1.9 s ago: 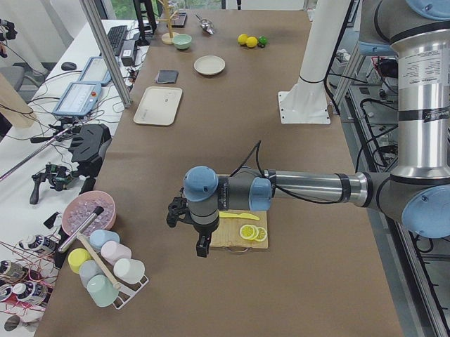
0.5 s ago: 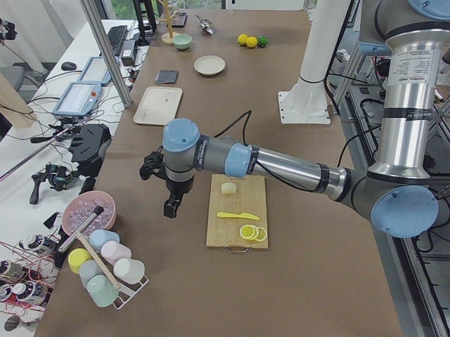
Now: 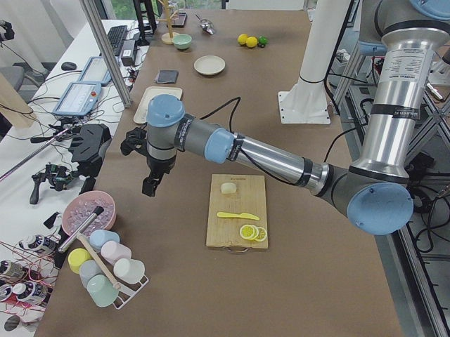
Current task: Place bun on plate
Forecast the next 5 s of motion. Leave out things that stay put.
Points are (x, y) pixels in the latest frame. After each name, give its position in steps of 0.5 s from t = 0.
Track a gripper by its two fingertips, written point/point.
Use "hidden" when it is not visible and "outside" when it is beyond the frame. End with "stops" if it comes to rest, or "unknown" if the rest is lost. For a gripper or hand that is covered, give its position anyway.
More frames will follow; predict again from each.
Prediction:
round cream plate: (210, 65) (210, 65) (210, 65) (210, 65) (210, 66) (214, 67) (217, 75) (220, 86) (223, 96) (226, 107) (226, 111)
robot's left gripper: (151, 194)/(165, 173) (157, 190)/(171, 170) (157, 189)/(171, 169) (157, 189)/(172, 169) (157, 189)/(172, 170) (157, 189)/(172, 169) (158, 189)/(172, 169) (160, 191)/(174, 171) (163, 191)/(176, 171) (164, 192)/(177, 172) (173, 196)/(185, 175)
robot's right gripper: (225, 6)/(225, 0) (217, 28)/(218, 23) (213, 48)/(215, 43) (214, 57)/(216, 54) (215, 59)/(216, 58) (216, 60)/(216, 59) (216, 57)/(216, 57) (218, 70)/(218, 70) (229, 88)/(229, 88) (232, 98)/(232, 98) (226, 90)/(230, 86)

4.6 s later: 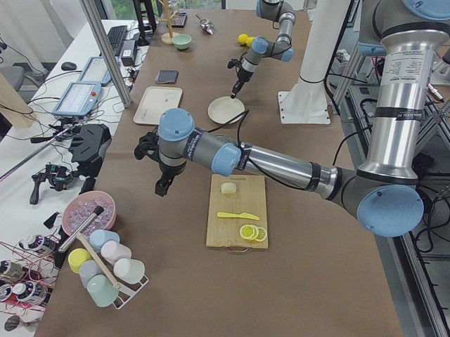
small pale bun: (229, 188) (229, 188) (229, 188) (229, 188) (229, 188) (228, 185) (228, 178) (228, 171) (228, 155) (228, 125) (228, 110)
robot's left gripper: (164, 193)/(177, 172) (177, 196)/(189, 175) (197, 199)/(205, 178) (215, 195)/(219, 176) (223, 193)/(226, 176) (225, 196)/(228, 179) (226, 194)/(228, 184) (228, 179)/(228, 177) (220, 146)/(220, 145) (225, 116)/(225, 115) (228, 111)/(228, 110)
robot's right gripper: (231, 98)/(232, 97) (224, 83)/(228, 78) (214, 49)/(217, 44) (217, 19)/(217, 14) (223, 11)/(221, 6) (223, 10)/(222, 5) (223, 10)/(222, 5) (223, 9)/(222, 4) (224, 8)/(223, 3) (227, 6)/(227, 1) (229, 6)/(228, 1)

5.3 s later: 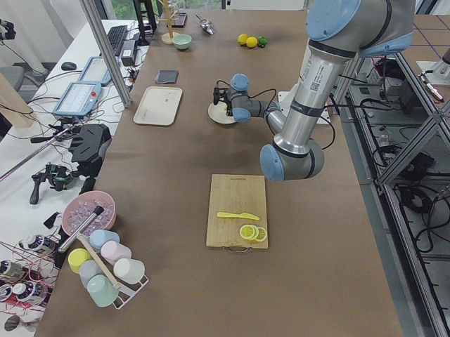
robot's left gripper: (228, 114)/(228, 108) (227, 116)/(228, 105) (227, 110)/(227, 97) (211, 113)/(214, 100) (178, 142)/(188, 129) (183, 206)/(193, 185) (198, 247)/(206, 224) (210, 247)/(215, 222) (210, 250)/(216, 225) stops
robot's right gripper: (229, 6)/(228, 1) (229, 6)/(228, 1) (230, 6)/(230, 1) (233, 5)/outside (236, 4)/outside outside (242, 2)/outside stops

